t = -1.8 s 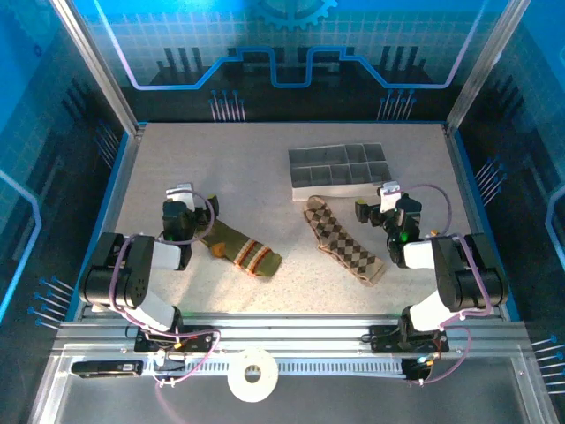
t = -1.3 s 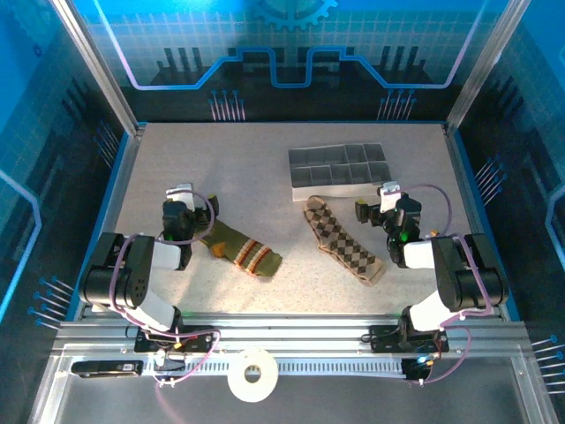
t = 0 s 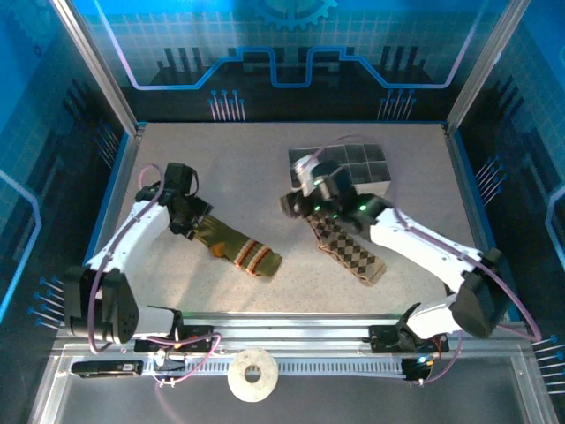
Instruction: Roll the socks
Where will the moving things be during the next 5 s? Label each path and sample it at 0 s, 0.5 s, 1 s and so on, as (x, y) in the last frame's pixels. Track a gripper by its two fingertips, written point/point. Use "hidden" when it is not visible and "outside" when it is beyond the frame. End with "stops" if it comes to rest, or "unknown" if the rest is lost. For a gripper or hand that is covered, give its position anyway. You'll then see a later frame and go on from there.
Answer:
olive green sock with orange stripes: (233, 245) (233, 245) (240, 228) (242, 224) (242, 224) (242, 224) (240, 237) stops
robot's left gripper: (196, 229)/(207, 214) (199, 243)/(208, 232) (222, 211)/(230, 200) (232, 190)/(241, 178) (215, 248)/(224, 236) (211, 252)/(219, 238) (210, 257)/(219, 244) (211, 265)/(219, 253) (222, 271)/(225, 265) (229, 263)/(231, 258) (225, 265)/(226, 262)
robot's right gripper: (286, 196)/(304, 186) (266, 253)/(274, 244) (263, 268)/(273, 260) (269, 278)/(274, 251) (256, 269)/(254, 247) (252, 263)/(252, 261) (250, 279)/(250, 278) (246, 269)/(246, 269) (245, 269)/(245, 269) (244, 267)/(244, 267) (257, 276)/(262, 261)

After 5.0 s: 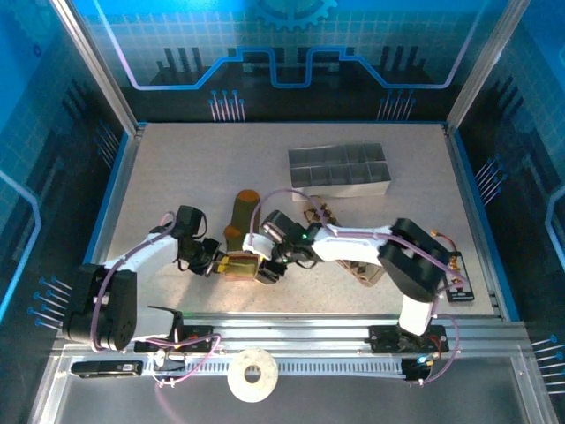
robot's left gripper: (225, 265)/(226, 262) (222, 268)/(224, 265) (218, 267)/(224, 255) (224, 278)/(231, 260) (229, 273)/(231, 267) (226, 276)/(226, 275) (224, 275)/(224, 275) (223, 274)/(224, 274) (214, 269)/(225, 250) (223, 275)/(231, 261) (227, 273)/(234, 259)
robot's right gripper: (258, 276)/(262, 261) (252, 280)/(250, 263) (247, 268)/(247, 265) (246, 269)/(246, 268) (244, 270)/(244, 269) (249, 278)/(252, 261) (242, 284)/(242, 265) (239, 278)/(240, 271) (246, 268)/(247, 267) stops

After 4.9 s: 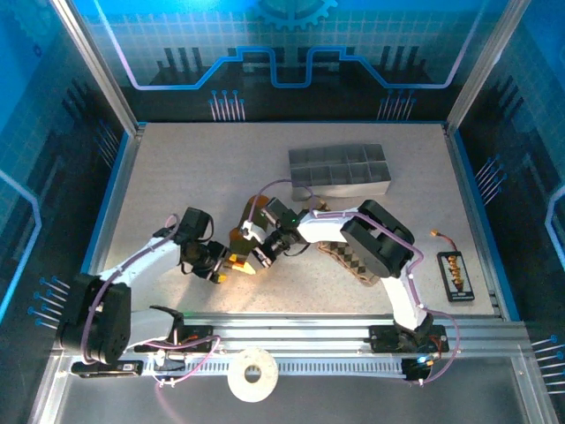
olive green sock with orange stripes: (247, 237) (247, 237) (245, 237) (244, 237) (241, 238) (237, 239) (236, 240) (237, 242) (237, 243) (235, 241) (232, 238)
robot's left gripper: (226, 275)/(234, 261) (230, 269)/(233, 263) (229, 269)/(232, 264) (229, 268)/(232, 263) (210, 275)/(221, 253) (211, 277)/(219, 258) (219, 274)/(225, 256) (223, 269)/(224, 269) (223, 272)/(223, 271) (223, 271)/(223, 271) (209, 279)/(217, 254)
robot's right gripper: (249, 268)/(249, 267) (251, 270)/(254, 265) (252, 278)/(252, 257) (245, 266)/(244, 261) (240, 270)/(240, 269) (240, 267)/(240, 267) (239, 266)/(239, 266) (242, 269)/(245, 264) (248, 282)/(246, 260) (242, 269)/(241, 265) (238, 266)/(238, 264)

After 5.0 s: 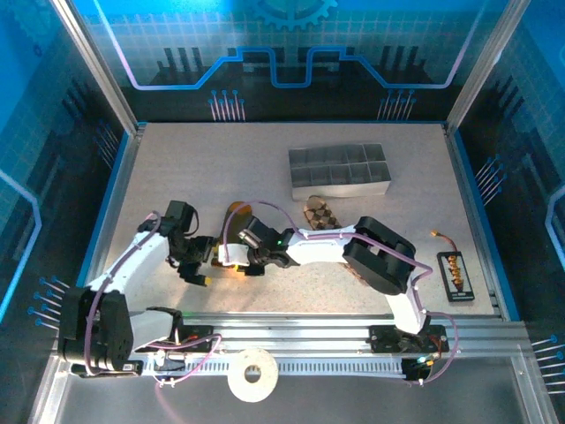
robot's left gripper: (209, 279)/(218, 254) (212, 278)/(217, 254) (218, 266)/(220, 261) (219, 266)/(220, 264) (219, 266)/(220, 264) (209, 274)/(219, 253) (199, 268)/(210, 241) (211, 264)/(217, 245) (218, 262)/(223, 249) stops
robot's right gripper: (238, 266)/(238, 264) (234, 265)/(234, 263) (232, 264)/(232, 263) (240, 276)/(240, 253) (235, 274)/(232, 259) (231, 262)/(231, 261) (233, 261)/(233, 260) (234, 255)/(234, 255) (235, 254)/(236, 253) (242, 263)/(245, 241) (235, 263)/(234, 249)

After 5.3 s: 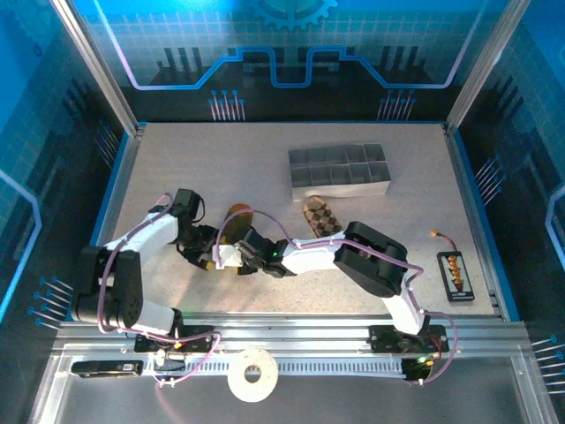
olive green sock with orange stripes: (232, 237) (232, 233) (235, 230) (239, 232) (244, 237) (242, 238) (239, 238) (239, 237) (243, 239) (242, 240) (237, 239)
robot's left gripper: (211, 263)/(222, 244) (202, 260)/(211, 235) (217, 258)/(225, 236) (230, 248)/(231, 246) (231, 255)/(233, 253) (228, 257)/(232, 252) (218, 257)/(231, 235) (224, 258)/(233, 244) (228, 257)/(233, 248) (227, 258)/(233, 249) (218, 262)/(232, 245)
robot's right gripper: (234, 253)/(234, 253) (238, 253)/(238, 252) (238, 248)/(239, 248) (242, 253)/(245, 247) (240, 269)/(241, 246) (242, 255)/(242, 255) (246, 257)/(246, 255) (246, 256)/(247, 254) (258, 272)/(261, 254) (245, 271)/(243, 251) (242, 255)/(242, 253)

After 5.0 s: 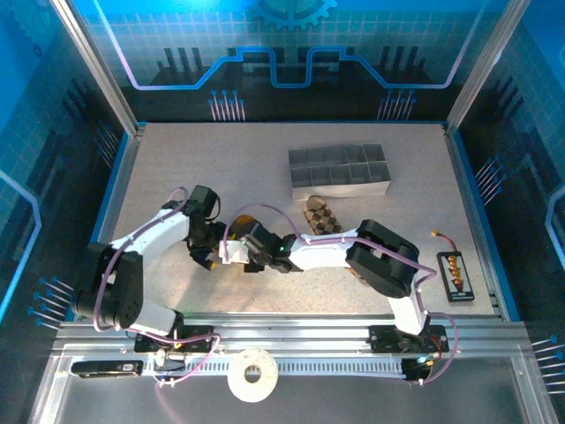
olive green sock with orange stripes: (237, 239) (233, 237) (237, 235) (244, 235) (245, 237) (242, 238) (239, 235) (241, 233) (247, 236) (248, 243) (247, 246)
robot's left gripper: (215, 263)/(231, 242) (206, 258)/(219, 234) (218, 259)/(227, 241) (226, 255)/(235, 241) (226, 255)/(235, 241) (223, 256)/(234, 240) (213, 255)/(227, 227) (228, 250)/(238, 231) (238, 244)/(242, 238) (237, 258)/(242, 251) (237, 257)/(242, 250)
robot's right gripper: (241, 255)/(241, 253) (239, 253)/(239, 252) (246, 249)/(246, 248) (248, 249)/(250, 244) (249, 264)/(253, 243) (245, 248)/(246, 244) (246, 246)/(246, 243) (249, 244)/(250, 241) (251, 247)/(254, 240) (256, 268)/(260, 246) (248, 259)/(249, 249)

